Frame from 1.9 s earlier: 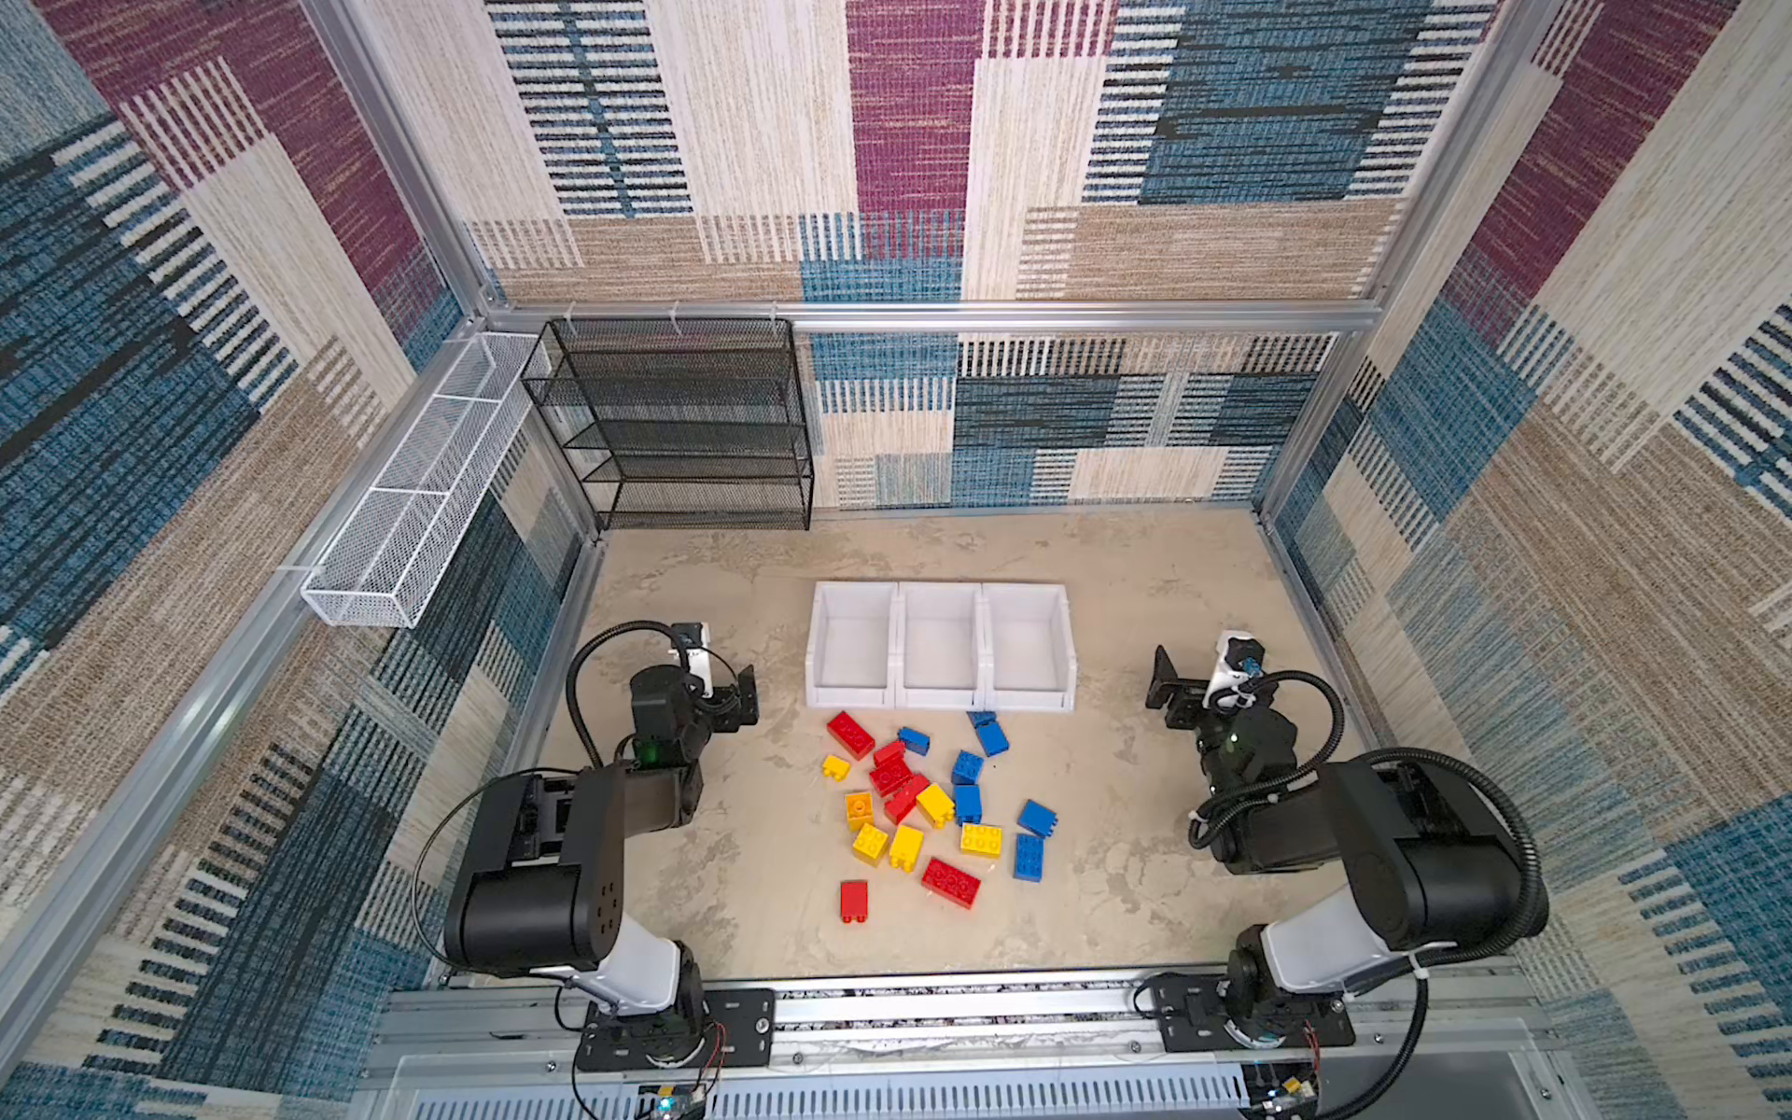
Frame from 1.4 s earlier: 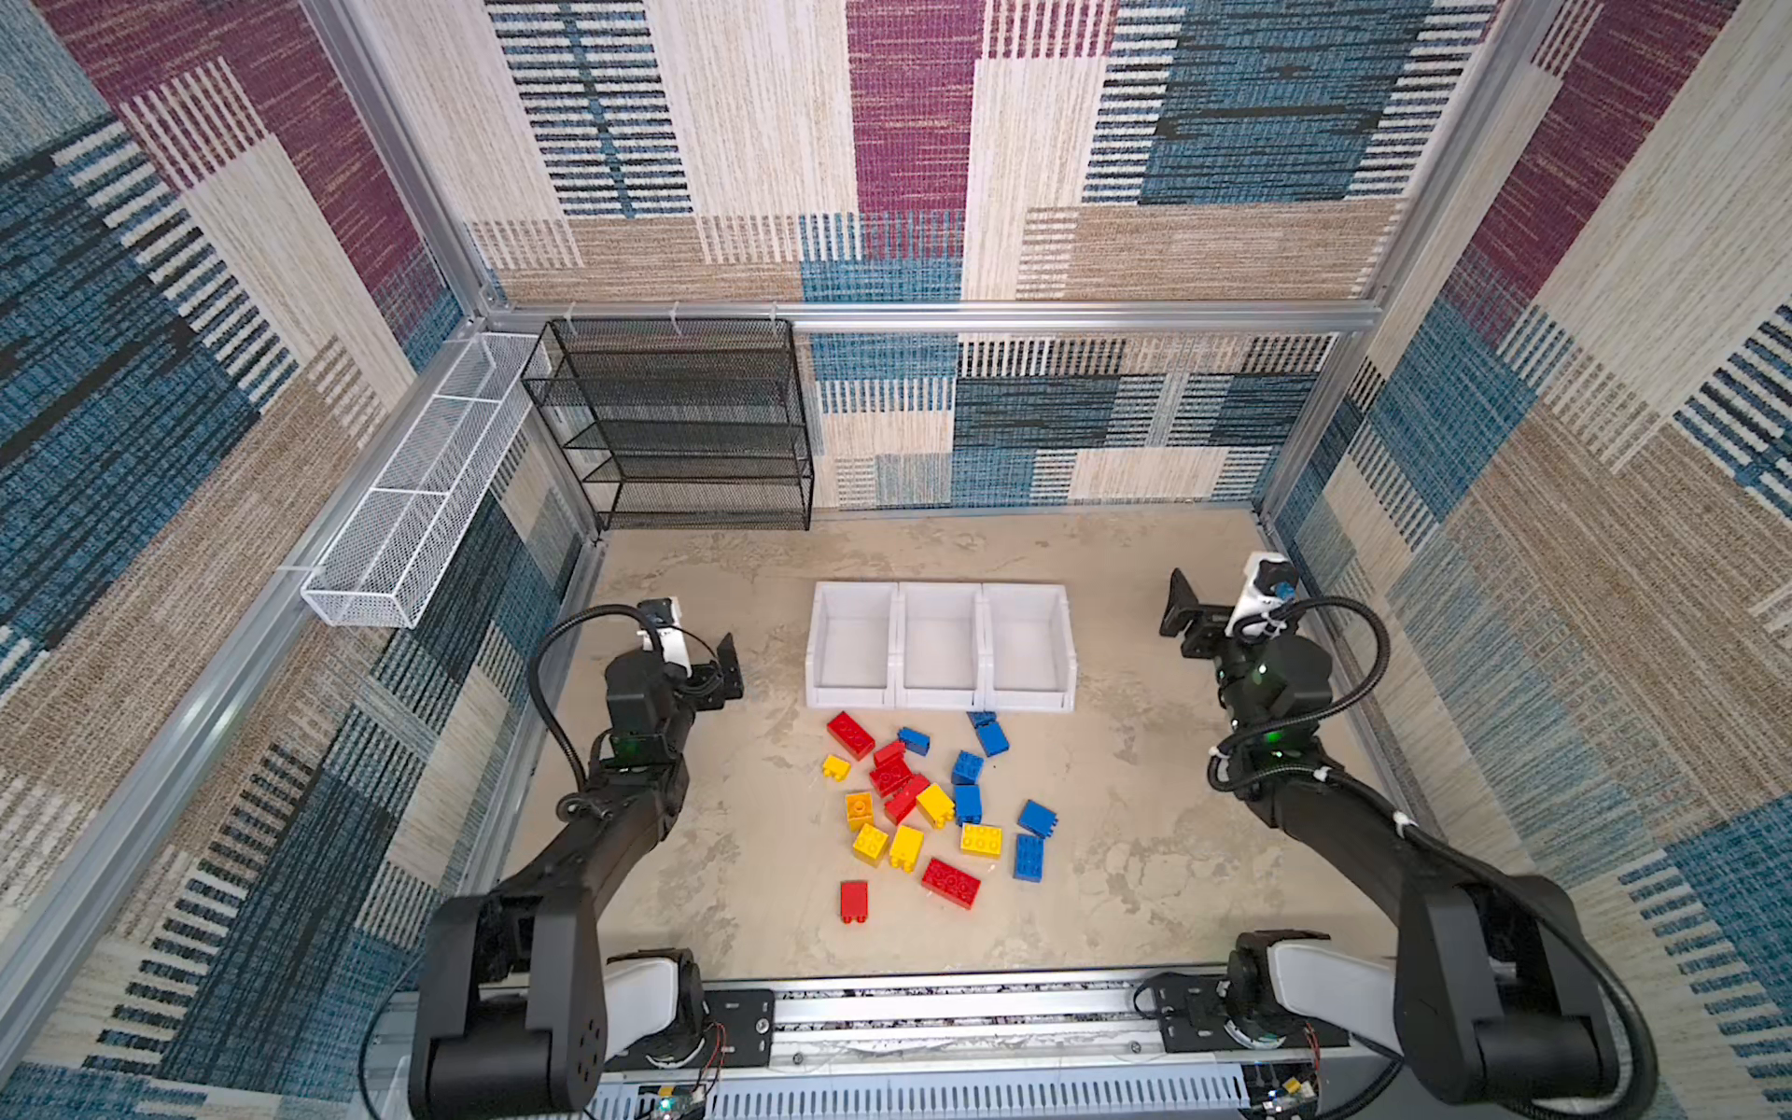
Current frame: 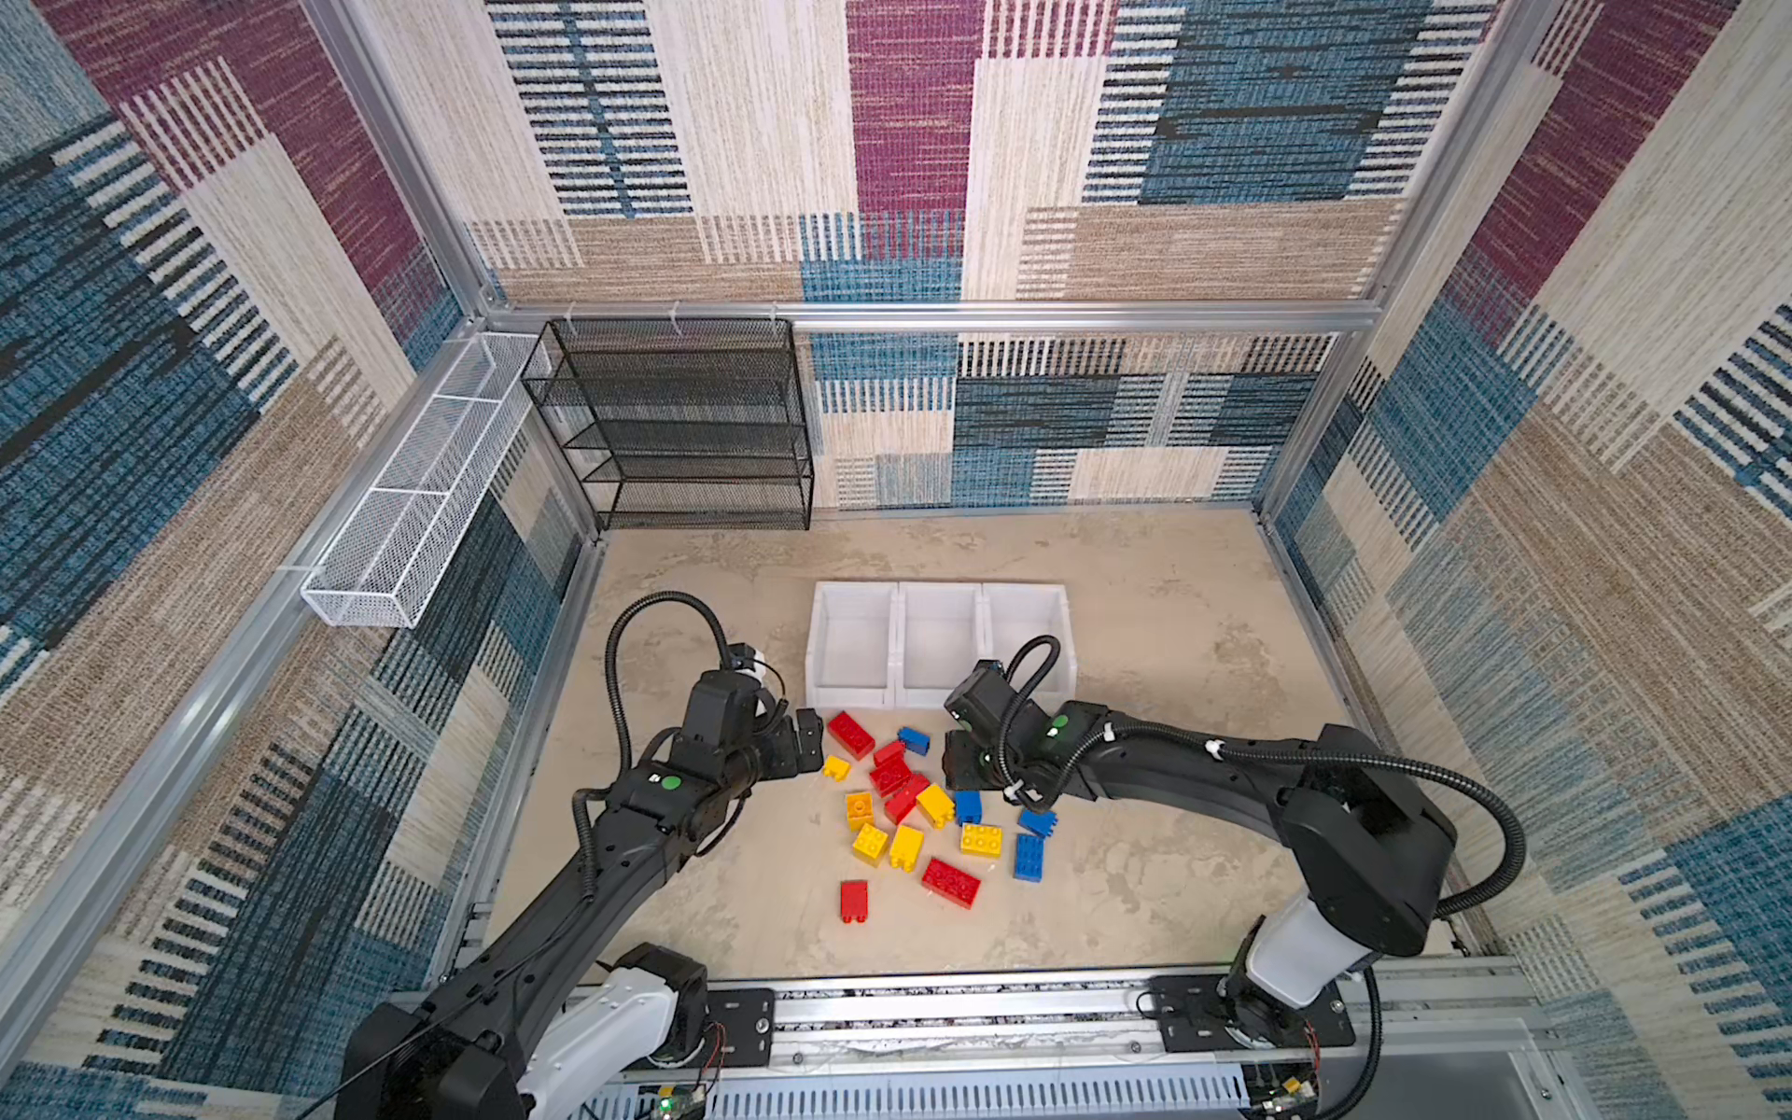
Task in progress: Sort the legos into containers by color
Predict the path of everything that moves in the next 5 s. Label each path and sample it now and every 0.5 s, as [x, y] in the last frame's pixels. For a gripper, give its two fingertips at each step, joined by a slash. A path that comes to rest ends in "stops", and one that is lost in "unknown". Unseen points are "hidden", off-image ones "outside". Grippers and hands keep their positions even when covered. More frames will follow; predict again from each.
robot's left gripper: [752, 733]/[820, 724] [757, 739]/[824, 730] [757, 741]/[824, 731] [757, 742]/[823, 730] [759, 752]/[825, 739] [763, 758]/[828, 745] [764, 760]/[829, 747] [788, 778]/[847, 771] [828, 806]/[878, 806] [848, 803]/[885, 805] [859, 797]/[880, 799]
robot's right gripper: [944, 764]/[984, 765] [953, 768]/[979, 769] [955, 755]/[977, 756] [1002, 641]/[1025, 643] [1012, 633]/[1033, 634] [1008, 642]/[1029, 643] [1003, 641]/[1032, 642] [1012, 613]/[1044, 616] [1035, 646]/[1068, 650] [1036, 653]/[1068, 658] [1038, 661]/[1069, 665]

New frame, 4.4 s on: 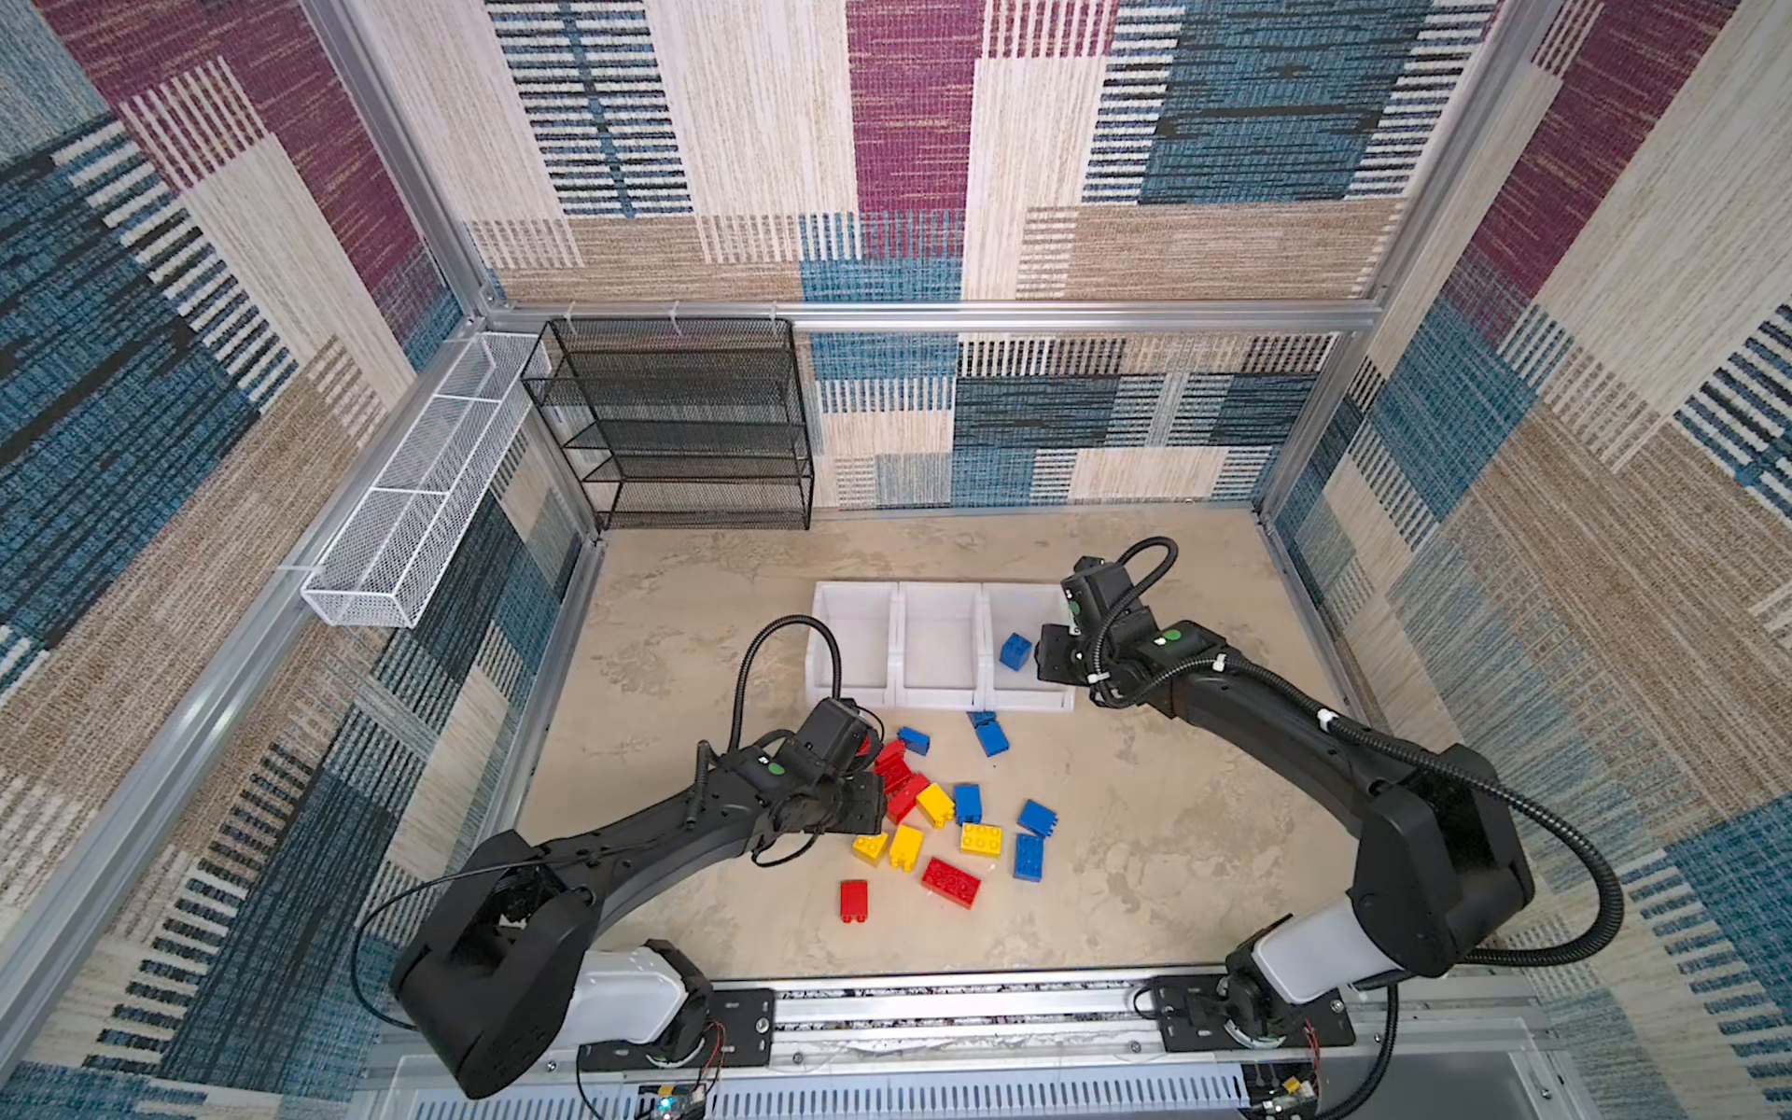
robot's left gripper: [843, 805]/[885, 808] [859, 797]/[879, 798] [857, 789]/[879, 791] [927, 677]/[947, 682] [940, 644]/[959, 649] [933, 633]/[966, 641] [888, 669]/[924, 676] [825, 737]/[866, 742] [796, 776]/[837, 774] stops
robot's right gripper: [1036, 652]/[1068, 657] [1037, 660]/[1069, 664] [1040, 656]/[1071, 661] [1048, 662]/[1079, 668] [1061, 682]/[1091, 688] [1061, 685]/[1092, 692] [1058, 706]/[1088, 712] [1001, 748]/[1031, 747] [965, 781]/[997, 778] [951, 790]/[982, 787] [962, 794]/[985, 793]

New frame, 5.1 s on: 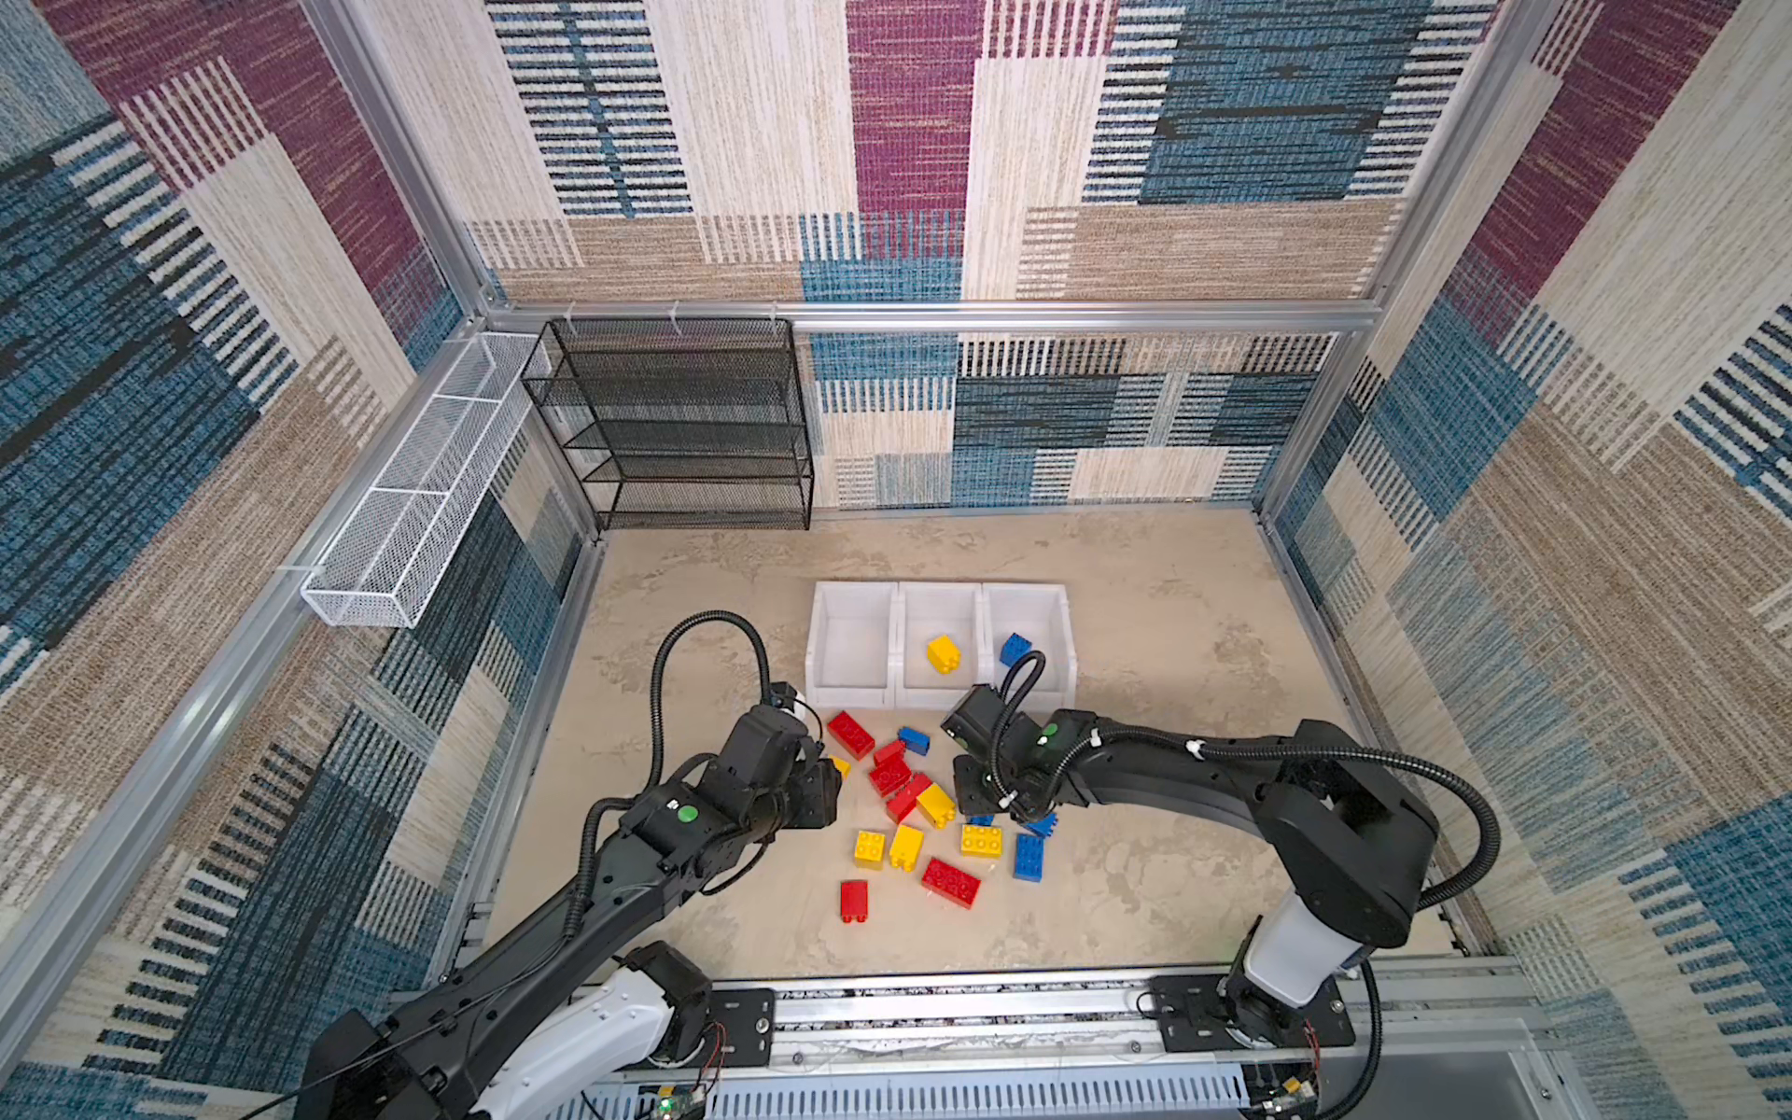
blue lego brick: [974, 806] hidden [1014, 661] [1005, 667] stops
robot's left gripper: [798, 780]/[839, 779] [803, 778]/[844, 777] [808, 779]/[848, 778] [808, 784]/[848, 782] [810, 788]/[850, 786] [830, 820]/[871, 823] [850, 841]/[891, 849] [851, 839]/[885, 845] [862, 834]/[884, 839] [904, 729]/[926, 735] [925, 651]/[946, 657]
robot's right gripper: [962, 794]/[985, 792] [983, 688]/[1006, 688] [1004, 645]/[1026, 643] [995, 636]/[1032, 634] [1006, 635]/[1045, 633] [1029, 668]/[1070, 668] [1034, 675]/[1075, 676] [1036, 684]/[1077, 685] [1038, 684]/[1077, 686] [1045, 675]/[1083, 677] [1057, 686]/[1094, 690]

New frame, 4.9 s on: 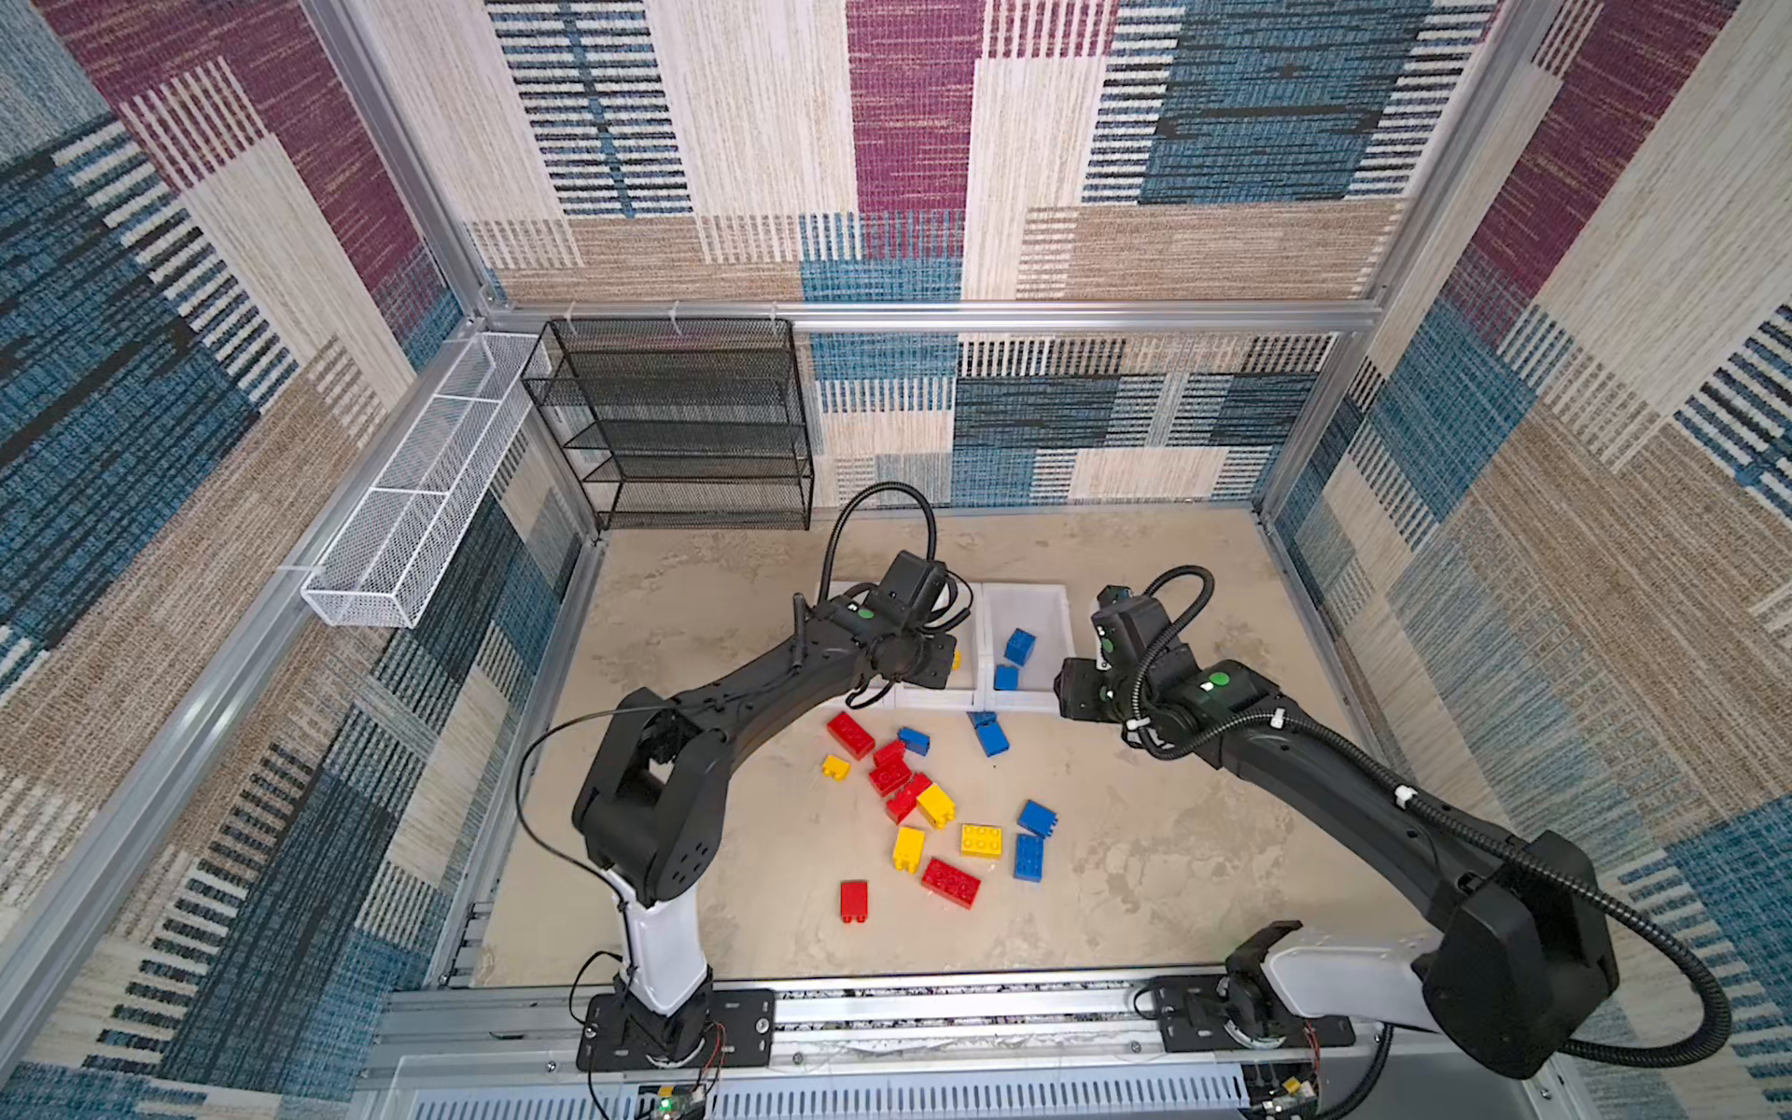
long red lego brick: [907, 798] [907, 798] [907, 798] [907, 798] [907, 798] [907, 798] [911, 794] [916, 787] [876, 689] [861, 662] [869, 668]
robot's left gripper: [924, 658]/[945, 664] [917, 649]/[947, 659] [902, 647]/[937, 659] [864, 733]/[901, 746] [877, 786]/[911, 799] [884, 798]/[914, 809] [896, 804]/[915, 812] [903, 798]/[917, 803] [876, 703]/[891, 706] [847, 674]/[861, 675] [856, 673]/[875, 674]

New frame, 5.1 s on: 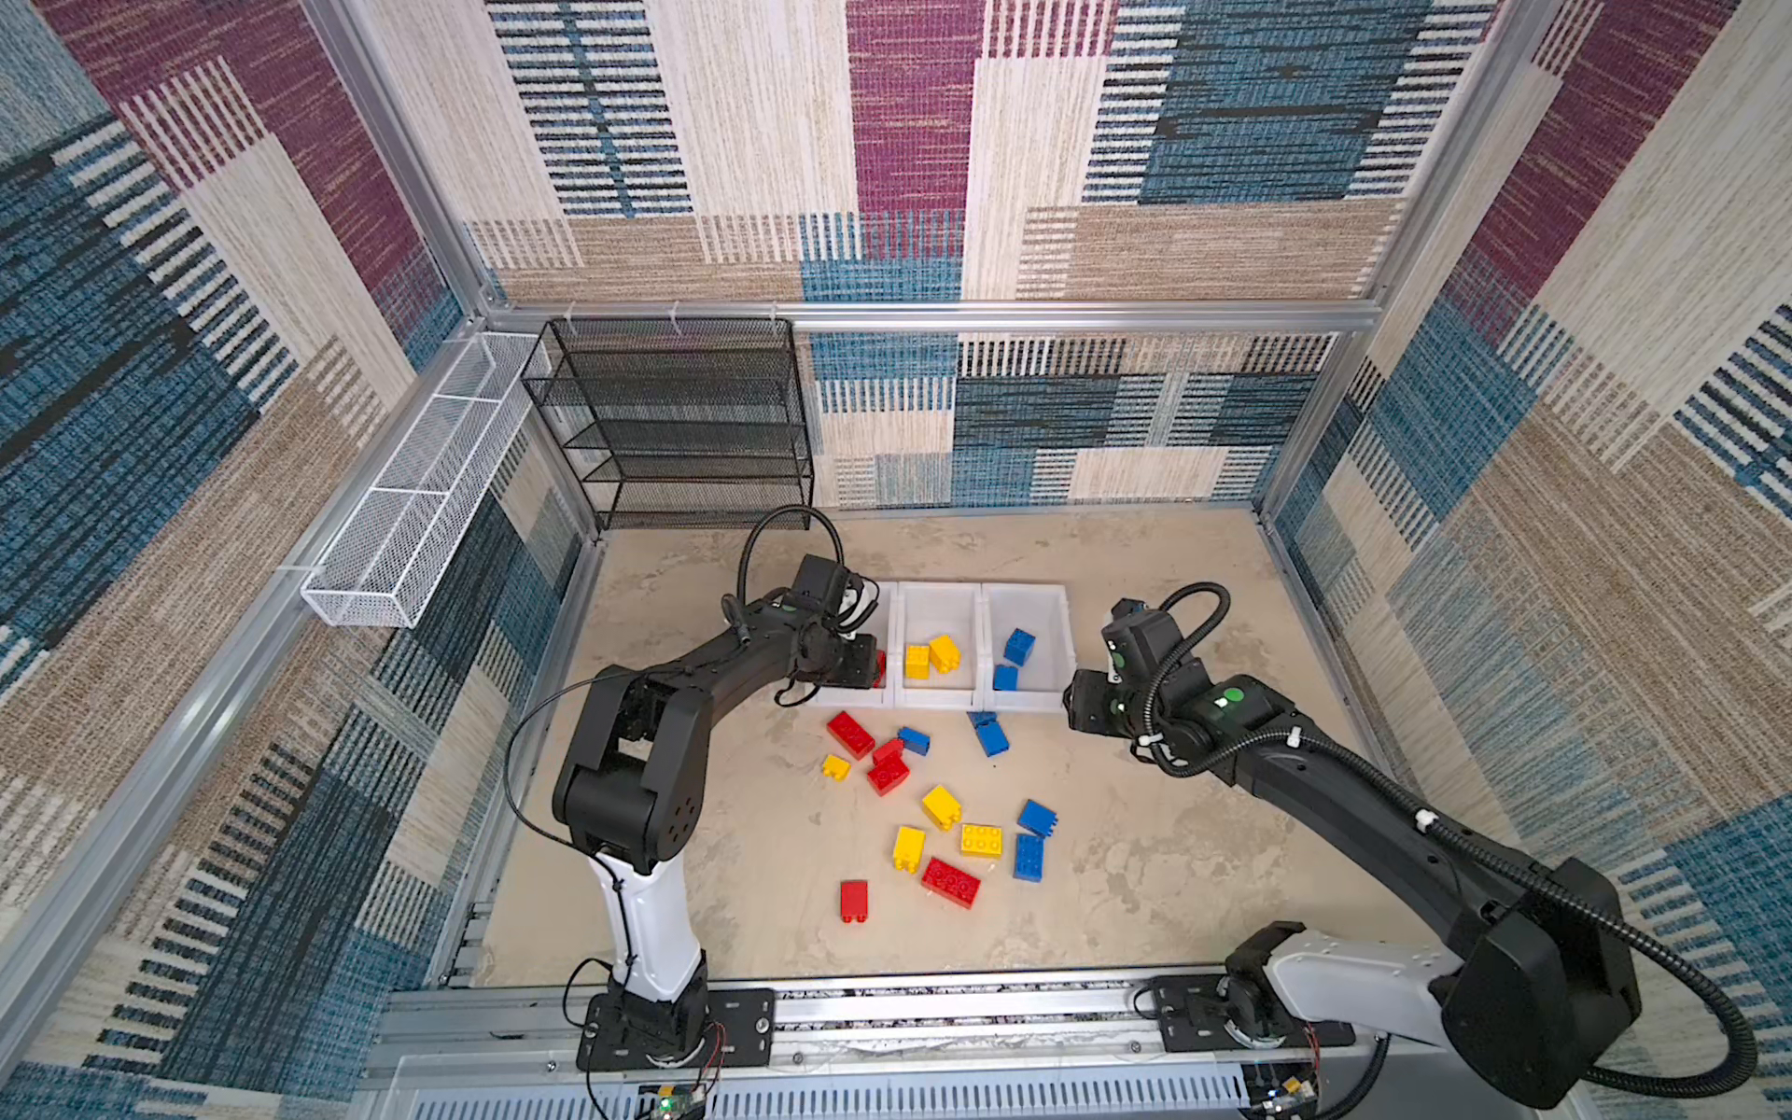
yellow lego brick: [941, 806] [941, 806] [941, 806] [941, 806] hidden hidden hidden hidden hidden [952, 619] [952, 619]
robot's left gripper: [856, 672]/[878, 673] [840, 668]/[868, 670] [808, 743]/[837, 742] [790, 777]/[820, 774] [787, 788]/[817, 783] [787, 792]/[817, 787] stops
robot's right gripper: [1064, 698]/[1102, 703] [1059, 694]/[1096, 700] [976, 717]/[1011, 714] [939, 768]/[974, 760] [925, 804]/[959, 793] [930, 811]/[954, 803] [922, 774]/[944, 767] [929, 633]/[951, 628] [926, 618]/[958, 614] [933, 613]/[968, 608] [999, 690]/[1035, 685]

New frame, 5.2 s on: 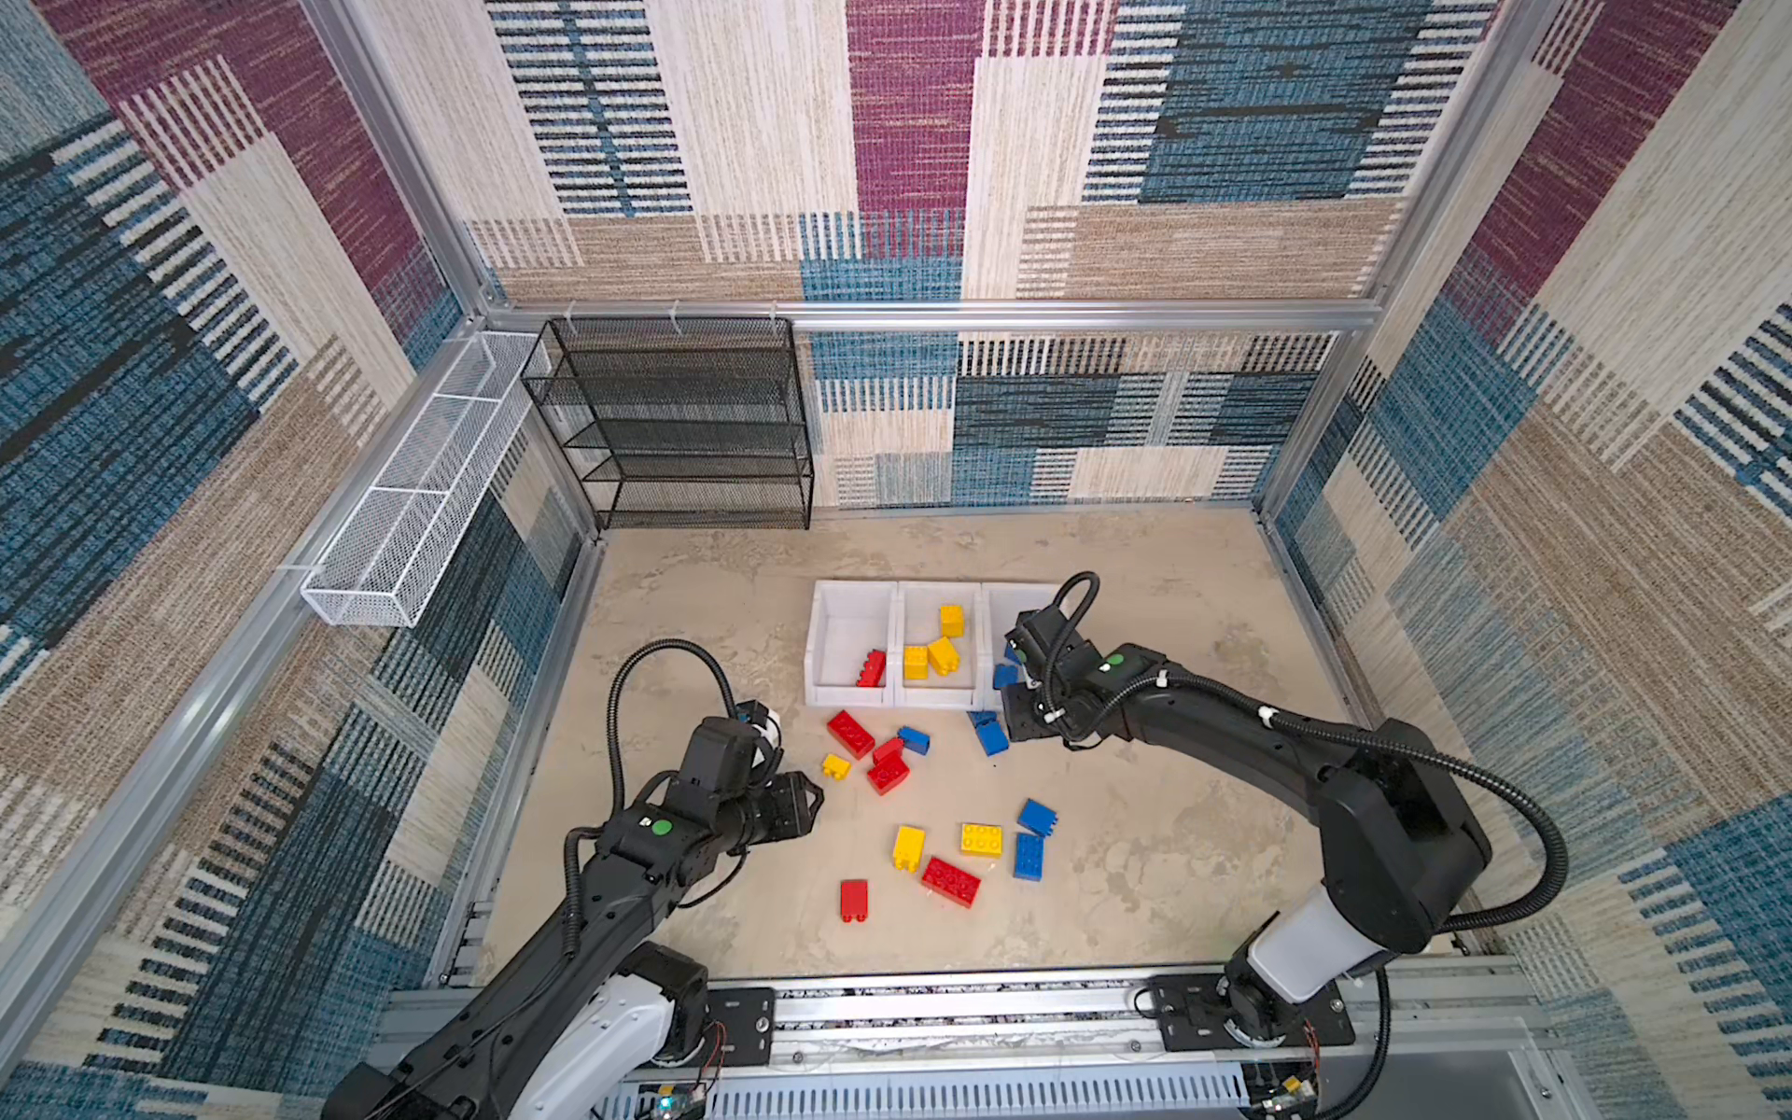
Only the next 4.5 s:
square blue lego brick: [991, 736] hidden hidden hidden hidden hidden hidden [1000, 650] stops
robot's left gripper: [793, 802]/[822, 797] [793, 801]/[822, 796] [792, 800]/[820, 794] [792, 803]/[820, 797] [792, 803]/[820, 797] [794, 799]/[823, 793] [795, 798]/[824, 792] [796, 797]/[825, 791] [805, 787]/[836, 782] [815, 766]/[851, 768]
robot's right gripper: [1006, 718]/[1042, 713] [971, 738]/[1006, 731] [973, 746]/[1006, 740] [979, 748]/[1002, 743] [991, 740]/[1013, 736] [1008, 651]/[1030, 649] [1002, 644]/[1027, 641] [999, 625]/[1039, 621] [1029, 654]/[1070, 651] [1039, 660]/[1081, 658]

